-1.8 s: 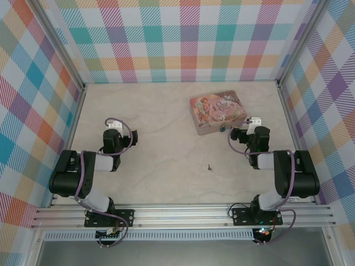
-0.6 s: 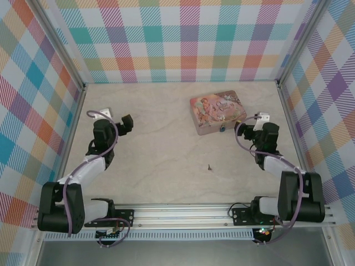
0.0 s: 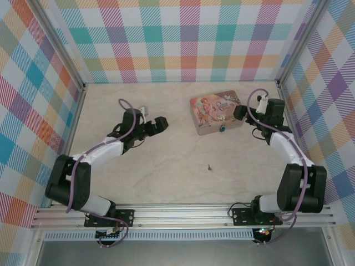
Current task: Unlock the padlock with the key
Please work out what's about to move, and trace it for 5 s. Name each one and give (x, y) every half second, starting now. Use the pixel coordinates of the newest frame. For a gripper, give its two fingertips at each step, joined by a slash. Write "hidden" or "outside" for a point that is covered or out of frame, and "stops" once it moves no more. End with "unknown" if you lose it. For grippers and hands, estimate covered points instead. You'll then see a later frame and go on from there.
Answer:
pink illustrated tin box: (218, 112) (218, 112) (218, 112) (209, 116) (191, 127) (186, 130) stops
small blue padlock: (222, 129) (222, 129) (222, 129) (211, 133) (189, 144) (183, 148) (181, 149) stops
robot's left gripper: (152, 129)/(166, 123) (181, 124)/(194, 119) (193, 120)/(205, 115) (187, 120)/(200, 117) (166, 130)/(181, 126) (155, 125)/(171, 121) (145, 125)/(161, 121) (144, 125)/(160, 120) (143, 125)/(159, 120) (143, 124)/(159, 120) (171, 124)/(181, 118)
robot's right gripper: (237, 110)/(253, 114) (237, 105)/(250, 111) (234, 106)/(243, 112) (224, 118)/(235, 122) (203, 135)/(214, 137) (200, 145)/(212, 146) (208, 166)/(218, 167) (208, 168)/(214, 168) (212, 168)/(212, 168) (208, 156)/(208, 156) (201, 134)/(201, 134)

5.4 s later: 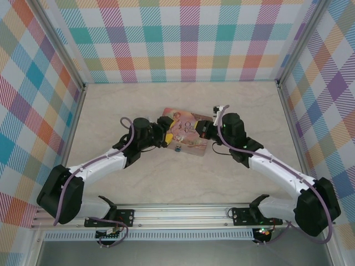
robot's left gripper: (172, 134)/(175, 122) (183, 138)/(181, 126) (182, 134)/(181, 127) (180, 131)/(180, 130) (177, 127)/(177, 127) (179, 109)/(179, 109) (182, 112)/(182, 112) (182, 111)/(182, 111) stops
robot's right gripper: (195, 124)/(195, 124) (186, 125)/(186, 125) (181, 126)/(181, 126) (181, 127)/(181, 127) (183, 129)/(186, 130) (187, 130)/(192, 130) (182, 126)/(184, 124) (180, 125)/(180, 124) (178, 124)/(179, 124) (179, 122)/(179, 121) (179, 121)/(179, 121)

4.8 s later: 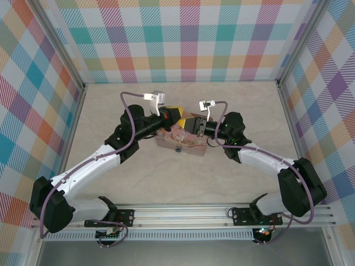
pink illustrated tin box: (184, 131) (184, 131) (184, 131) (184, 131) (184, 131) (184, 131) (188, 128) stops
robot's left gripper: (182, 109)/(182, 109) (182, 108)/(182, 108) (164, 107)/(171, 108) (157, 146)/(171, 150) (166, 152)/(179, 157) (170, 148)/(183, 153) (177, 144)/(186, 147) (182, 145)/(188, 147) (182, 145)/(185, 146) (181, 143)/(184, 143) (183, 143)/(184, 142)
robot's right gripper: (179, 121)/(179, 121) (179, 121)/(179, 121) (185, 131)/(185, 131) (191, 143)/(191, 143) (195, 138)/(195, 138) (196, 138)/(196, 138) (196, 137)/(196, 137) (196, 137)/(196, 137) (196, 137)/(196, 137) (199, 135)/(199, 135) (193, 157)/(193, 157)

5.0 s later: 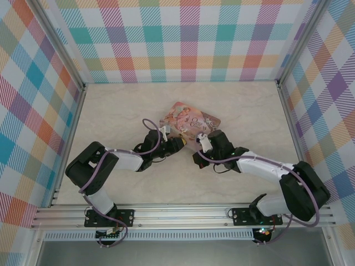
robot's right gripper: (193, 157)/(193, 157) (193, 155)/(193, 155) (191, 153)/(191, 153) (190, 154)/(190, 154) (191, 153)/(191, 153) (191, 155)/(191, 155) (190, 153)/(190, 153) stops

